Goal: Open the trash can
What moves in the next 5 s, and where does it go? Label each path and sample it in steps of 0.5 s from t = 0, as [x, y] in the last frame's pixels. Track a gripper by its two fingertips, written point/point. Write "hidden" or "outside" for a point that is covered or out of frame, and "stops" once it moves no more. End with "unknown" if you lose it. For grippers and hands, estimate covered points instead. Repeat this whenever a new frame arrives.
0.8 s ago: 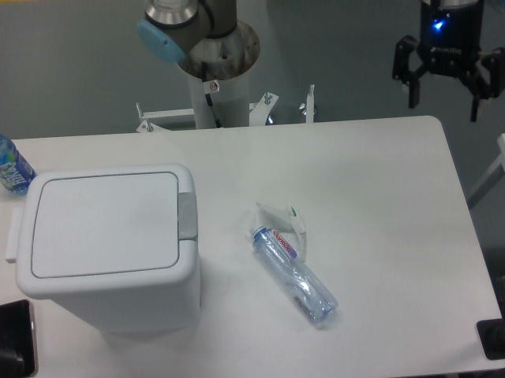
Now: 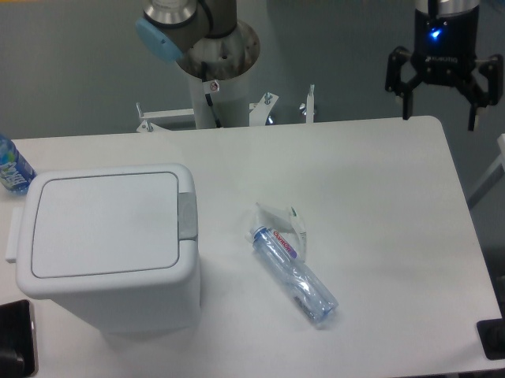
gripper: [472, 125]/[411, 115] [454, 147]/[389, 144] [389, 191]/[324, 193] [330, 214]/[269, 214] [281, 216]/[222, 214] [266, 217]/[207, 213] [259, 219]/[200, 215] [254, 220]/[196, 216] stops

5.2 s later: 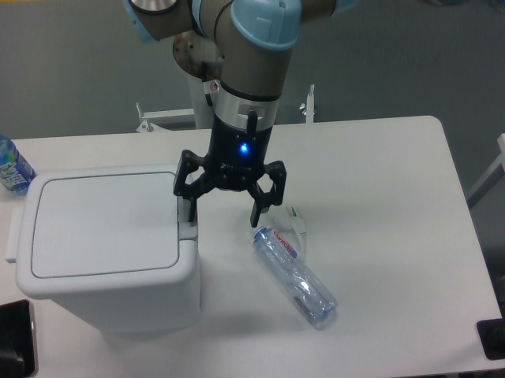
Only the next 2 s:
white trash can lid: [106, 224] [106, 224] [58, 200] [36, 201] [27, 202]
gripper: [251, 223]/[194, 218] [251, 224]/[194, 219] [252, 225]/[195, 220] [269, 219]/[208, 215] [381, 182]/[317, 189]

